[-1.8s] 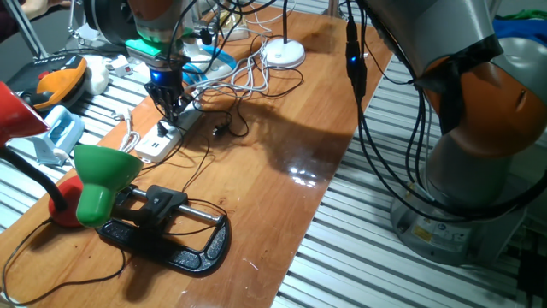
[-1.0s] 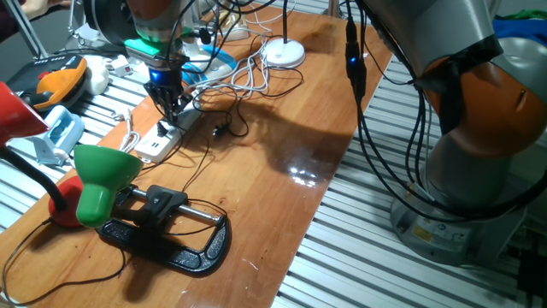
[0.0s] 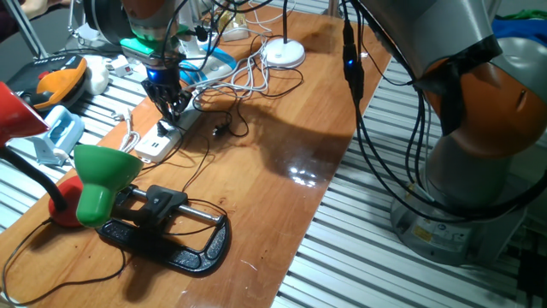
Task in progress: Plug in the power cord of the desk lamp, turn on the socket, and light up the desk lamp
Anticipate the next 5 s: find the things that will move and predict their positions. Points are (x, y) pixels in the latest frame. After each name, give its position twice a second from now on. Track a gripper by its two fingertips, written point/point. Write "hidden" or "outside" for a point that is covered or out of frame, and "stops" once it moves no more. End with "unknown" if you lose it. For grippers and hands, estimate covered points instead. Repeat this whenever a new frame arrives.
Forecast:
gripper: (166, 115)/(175, 118) (166, 110)/(175, 114) (165, 107)/(174, 111) (168, 109)/(170, 110) (169, 110)/(170, 110) (167, 109)/(172, 111) (164, 105)/(174, 108) (162, 100)/(171, 102) (162, 99)/(162, 99) stops

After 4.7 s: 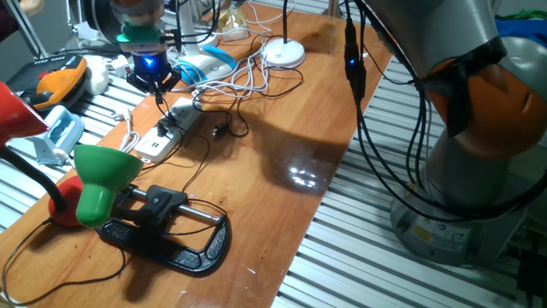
gripper: (159, 100)/(159, 100) (159, 103)/(159, 103) (160, 105)/(160, 105) (159, 107)/(159, 107) (159, 109)/(159, 109) (159, 113)/(159, 113) (160, 115)/(160, 115) (160, 116)/(160, 116) stops

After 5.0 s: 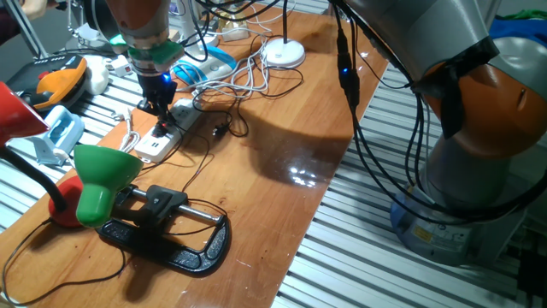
gripper: (162, 119)/(162, 119) (159, 111)/(159, 111) (151, 101)/(151, 101) (139, 97)/(139, 97) (133, 109)/(133, 109) (134, 112)/(134, 112) (134, 112)/(134, 112) (134, 112)/(134, 112) (134, 113)/(134, 113) (130, 126)/(130, 126) (124, 147)/(124, 147)

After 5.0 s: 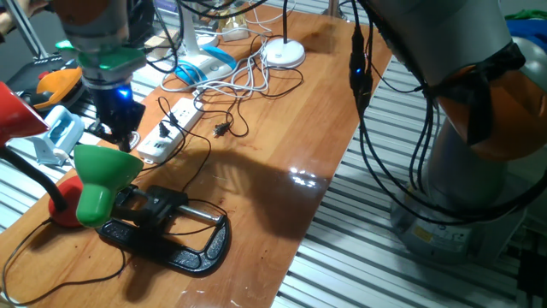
gripper: (124, 148)/(124, 148) (129, 152)/(129, 152) (129, 152)/(129, 152) (129, 152)/(129, 152) (133, 156)/(133, 156) (144, 168)/(144, 168) (151, 176)/(151, 176) (155, 181)/(155, 181) (158, 186)/(158, 186) stops

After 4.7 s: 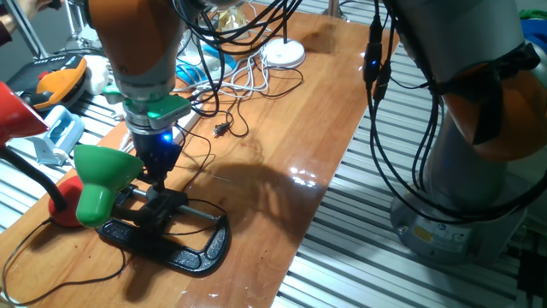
gripper: (158, 187)/(158, 187) (158, 187)/(158, 187) (157, 188)/(157, 188) (157, 191)/(157, 191) (157, 193)/(157, 193) (157, 194)/(157, 194) (157, 195)/(157, 195) (159, 188)/(159, 188) (164, 173)/(164, 173) (177, 154)/(177, 154) (180, 152)/(180, 152)

